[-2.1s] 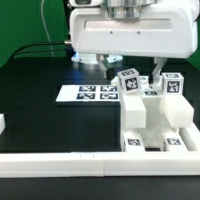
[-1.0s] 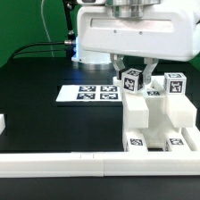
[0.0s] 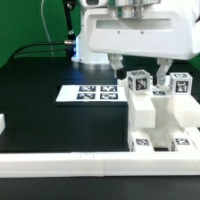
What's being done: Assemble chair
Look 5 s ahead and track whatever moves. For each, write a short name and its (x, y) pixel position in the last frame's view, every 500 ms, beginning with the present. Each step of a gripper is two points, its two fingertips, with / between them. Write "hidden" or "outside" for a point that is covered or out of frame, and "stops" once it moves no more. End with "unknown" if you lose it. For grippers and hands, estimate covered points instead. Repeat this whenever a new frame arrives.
gripper: (124, 79)/(156, 83) (119, 81)/(158, 82) (127, 81)/(150, 82) (132, 80)/(145, 85) (140, 80)/(142, 85) (130, 78)/(155, 85) (124, 80)/(163, 82) (124, 82)/(163, 80) (126, 82)/(150, 80) (129, 81)/(147, 81) (131, 80)/(143, 83)

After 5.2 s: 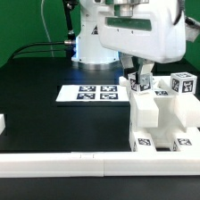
white tagged cube nut: (140, 83) (140, 83) (140, 83) (138, 83) (136, 83) (139, 84) (140, 84) stops
gripper: (132, 79)/(141, 83) (125, 77)/(147, 84) (115, 79)/(152, 81) (125, 82)/(148, 82) (129, 81)/(144, 83) (140, 79)/(143, 83) (137, 77)/(149, 87) (128, 81)/(160, 87) (129, 83)/(162, 85) (135, 84)/(149, 86) (141, 84)/(145, 88)

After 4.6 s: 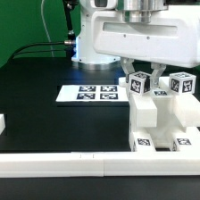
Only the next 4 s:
gripper: (136, 84)/(149, 87) (141, 85)/(144, 88) (139, 84)/(146, 89) (130, 83)/(157, 88) (126, 87)/(165, 89) (135, 87)/(148, 89) (135, 87)/(140, 91) (138, 87)/(138, 92) (139, 82)/(140, 92)

